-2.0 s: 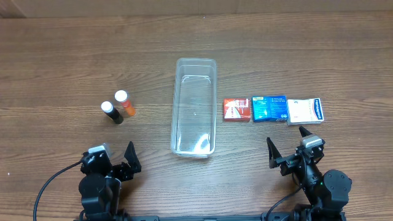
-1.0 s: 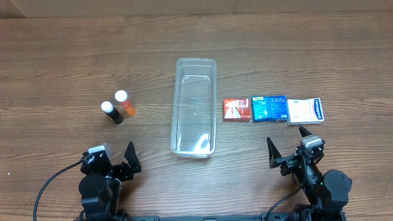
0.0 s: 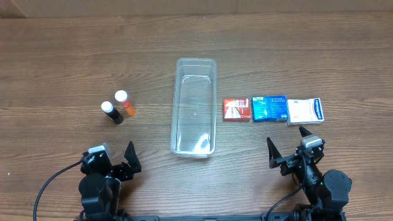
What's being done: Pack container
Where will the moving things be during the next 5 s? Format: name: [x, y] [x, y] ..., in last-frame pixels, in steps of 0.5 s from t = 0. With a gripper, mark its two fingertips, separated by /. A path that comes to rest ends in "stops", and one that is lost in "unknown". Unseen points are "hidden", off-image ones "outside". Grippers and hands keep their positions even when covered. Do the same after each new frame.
white plaster box: [305, 111] [305, 111] [305, 111] [305, 111] [305, 111] [305, 111] [305, 111] [305, 111] [306, 114] [306, 108] [286, 89]
right gripper: [268, 138]/[301, 127] [264, 139]/[294, 128] [284, 132]/[301, 113] [304, 125]/[308, 99] [312, 124]/[310, 95] [311, 129]/[308, 98] [311, 128]/[308, 97] [311, 126]/[309, 96] [312, 127]/[308, 101] [312, 117]/[305, 97] [293, 98]/[287, 78]

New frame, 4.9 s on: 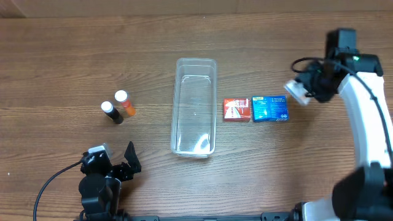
white plaster box: [303, 88] [219, 90] [193, 107] [192, 106] [191, 105] hidden hidden hidden hidden hidden hidden
right gripper: [311, 97]/[303, 78] [220, 103]/[221, 79] [196, 117]/[201, 93] [194, 118]/[198, 93] [192, 117]/[196, 93] [194, 115]/[198, 91] [196, 113]/[201, 88] [199, 110]/[204, 86] [197, 108]/[203, 84] [195, 106]/[205, 85] [197, 107]/[205, 90]

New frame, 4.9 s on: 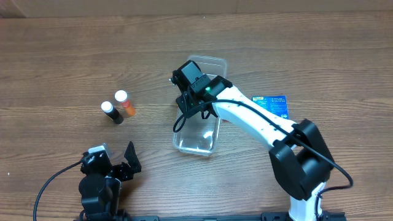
white plaster box: hidden [206, 88] [207, 87] [207, 87] [207, 87] [207, 87] [196, 87] stops
right gripper: [195, 109]/[205, 89] [203, 100]/[206, 92] [201, 101]/[204, 93] [199, 96]/[202, 89] [223, 74]/[225, 67] [226, 79]/[228, 73] [217, 80]/[219, 73] [289, 82]/[287, 66] [282, 104]/[280, 81] [276, 122]/[273, 94] [277, 121]/[271, 97]

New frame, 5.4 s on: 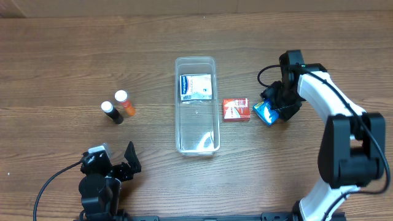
blue box: [272, 109] [229, 82] [196, 110] [195, 109] [194, 108] [193, 103] [193, 106] [194, 107] [194, 110] stops
right gripper: [279, 118]/[270, 100] [234, 97]/[229, 71] [199, 123]/[203, 98] [198, 122]/[201, 96] [197, 120]/[199, 95] [195, 115]/[198, 91] [194, 115]/[198, 88] [191, 109]/[198, 94] [189, 108]/[198, 99] [188, 113]/[195, 105] [186, 120]/[191, 113]

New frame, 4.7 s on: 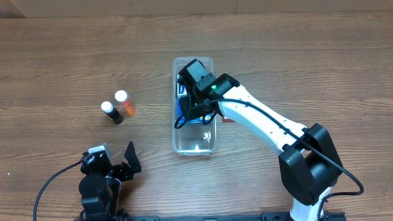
blue box: [194, 111] [194, 111] [195, 111] [198, 112] [199, 110] [198, 104] [192, 104] [187, 105] stops
right gripper: [187, 115]/[193, 108] [186, 120]/[189, 113] [185, 114]/[188, 108] [188, 103]/[191, 97] [194, 118]/[196, 111] [191, 118]/[193, 112] [179, 118]/[181, 112] [180, 109]/[182, 103] [248, 89]/[246, 77] [261, 96]/[257, 80] [247, 105]/[240, 93]

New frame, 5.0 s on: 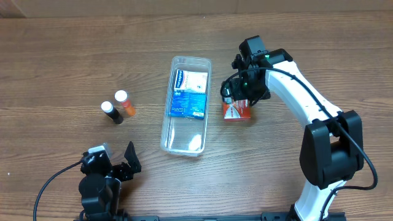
red box: [236, 110] [236, 110] [236, 111] [235, 112] [234, 113] [234, 114] [234, 114] [236, 116] [235, 109] [222, 102] [174, 123]
right gripper: [247, 105]/[240, 93] [239, 104]/[234, 83] [240, 112]/[235, 90] [241, 120]/[237, 96] [244, 119]/[236, 99] [245, 119]/[235, 101] [242, 120]/[234, 104] [243, 119]/[237, 109] [243, 114]/[238, 101] [230, 111]/[226, 92] [182, 134]/[184, 115]

